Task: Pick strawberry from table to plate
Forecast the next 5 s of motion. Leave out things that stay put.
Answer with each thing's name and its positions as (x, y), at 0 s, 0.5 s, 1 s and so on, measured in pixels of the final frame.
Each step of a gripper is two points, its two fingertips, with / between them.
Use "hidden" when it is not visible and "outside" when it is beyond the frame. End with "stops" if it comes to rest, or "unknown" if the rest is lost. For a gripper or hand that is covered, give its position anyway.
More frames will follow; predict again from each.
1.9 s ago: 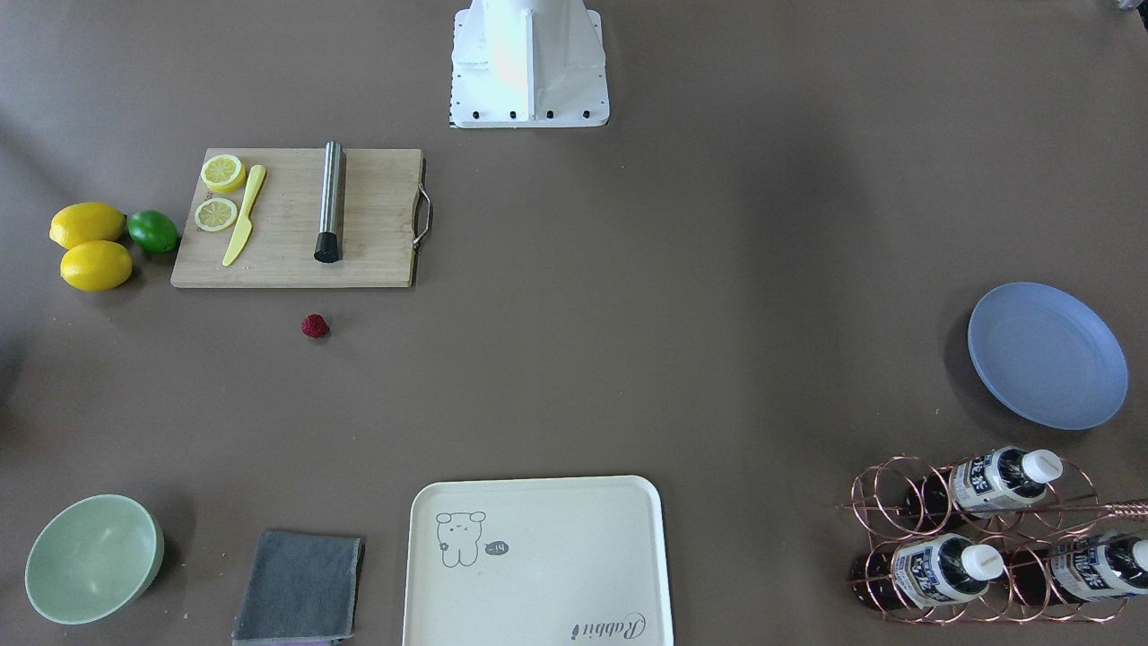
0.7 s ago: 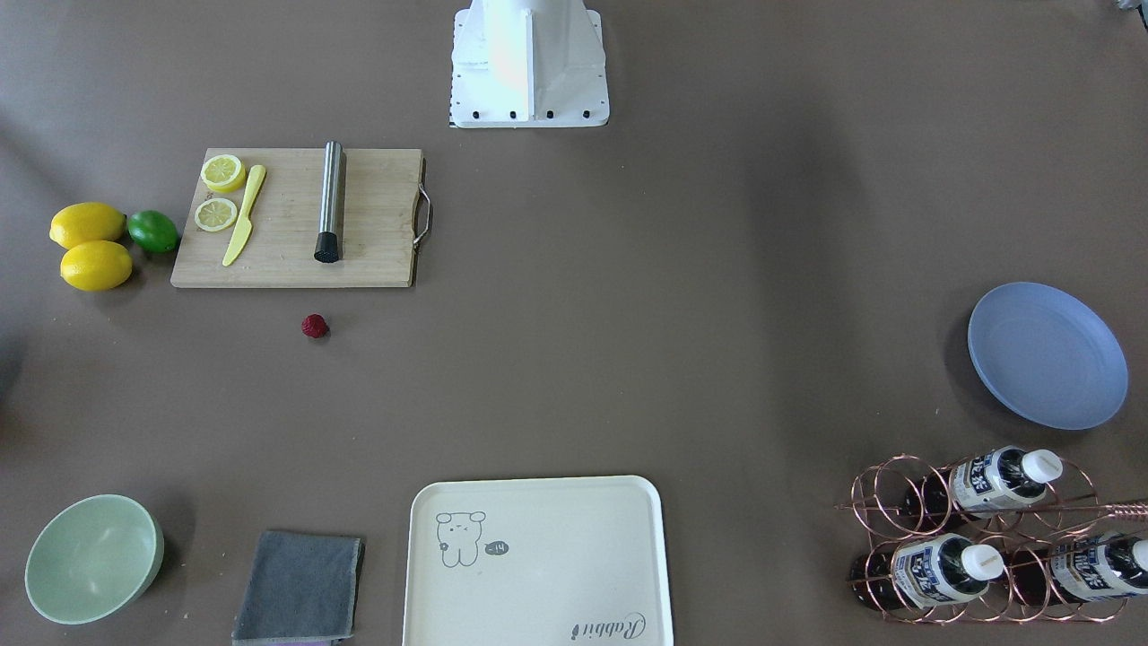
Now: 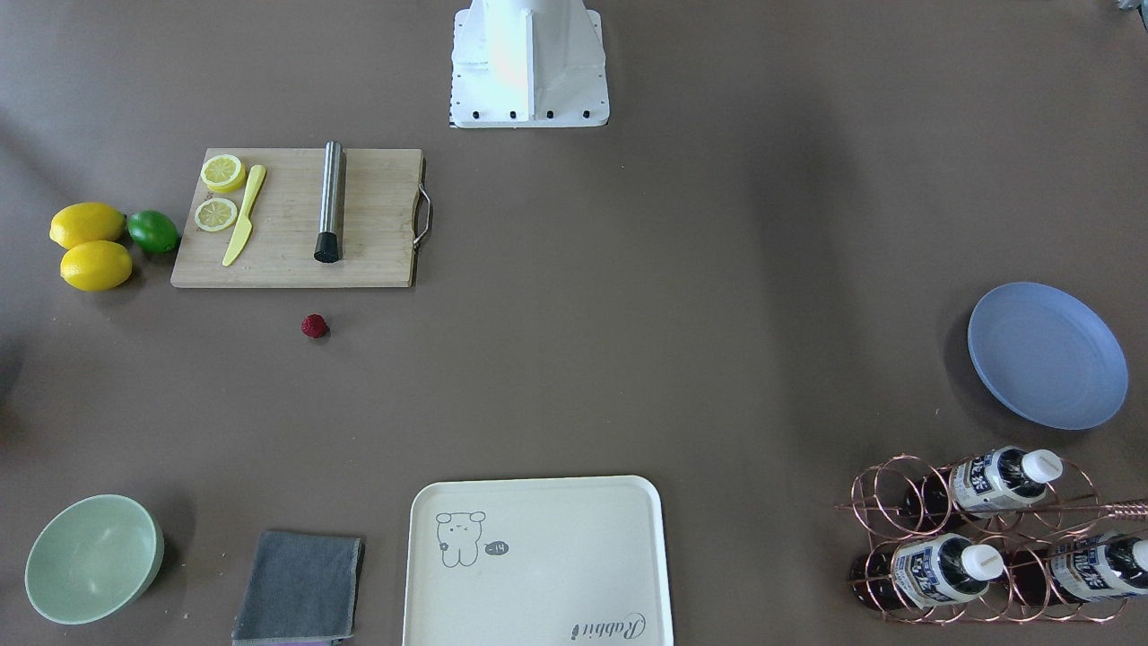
blue plate: (1048, 355) (1048, 355) (1048, 355) (1048, 355) (1048, 355) (1048, 355) (1048, 355) (1048, 355) (1024, 351) (997, 345) (878, 331)
robot's left gripper: outside outside outside/(1124, 309) outside/(1089, 340) (1125, 349)/(1071, 338) (1122, 356)/(1070, 345) (1123, 354)/(1077, 347) (1118, 351)/(1083, 346) (1102, 351)/(1098, 351) (1087, 342)/(1084, 341) (968, 322)/(965, 322)
robot's right gripper: outside outside outside outside outside outside outside outside outside outside (99, 304)/(20, 304)

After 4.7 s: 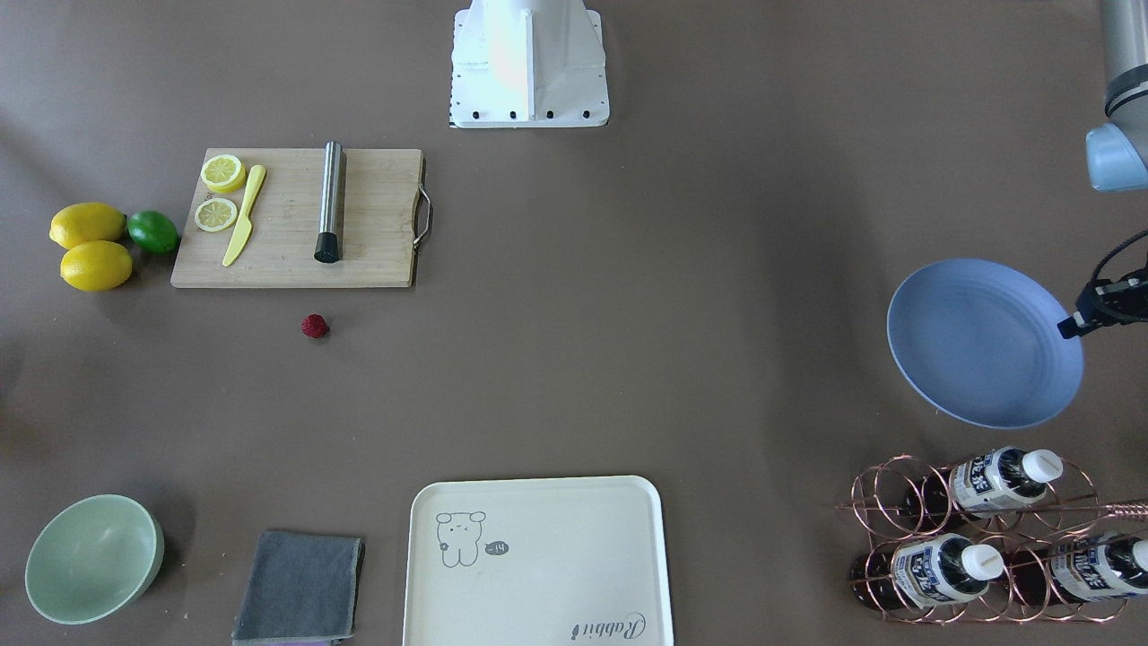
blue plate: (985, 343) (798, 323) (646, 303) (583, 283) (560, 280) stops
red strawberry: (314, 327) (314, 327) (314, 327) (314, 327) (317, 327) (358, 317) (445, 295) (504, 282) (524, 284) (544, 285) (553, 285)
robot's left gripper: (1056, 335)/(1053, 335) (881, 312)/(879, 312) (705, 287)/(703, 288) (639, 267)/(637, 267) (632, 262)/(624, 262) (664, 260)/(612, 259) (794, 298)/(737, 294) (929, 313)/(867, 305) (947, 310)/(884, 301) (949, 308)/(887, 300) (952, 298)/(890, 290)
robot's right gripper: outside (173, 306)/(99, 305) (294, 300)/(228, 299) (337, 324)/(274, 325) (341, 329)/(299, 331) (351, 329)/(329, 330) (434, 306)/(411, 307) (541, 281)/(520, 281) (564, 289)/(543, 288) (565, 289)/(544, 289) (560, 295)/(498, 292)

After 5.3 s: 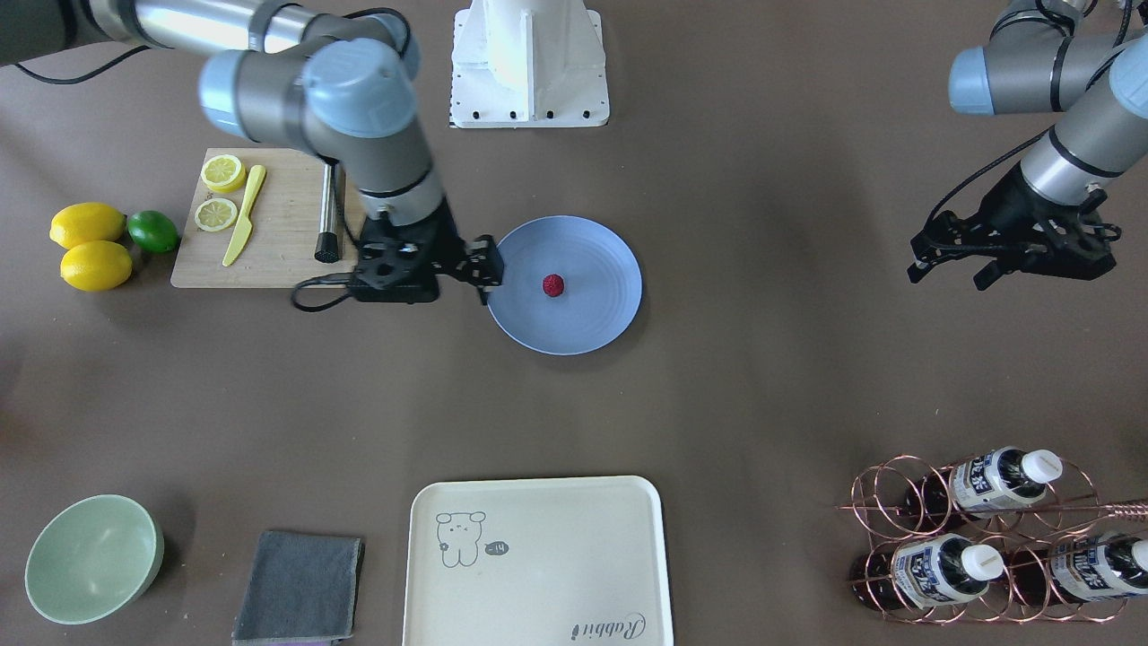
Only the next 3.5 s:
robot's left gripper: (977, 282)/(916, 275) (1045, 252)/(982, 242) (1123, 234)/(1058, 223) (1130, 236)/(1066, 227) outside/(1086, 220) outside/(1090, 222) stops
robot's right gripper: (439, 300)/(368, 301) (98, 323)/(7, 336) outside outside outside outside stops

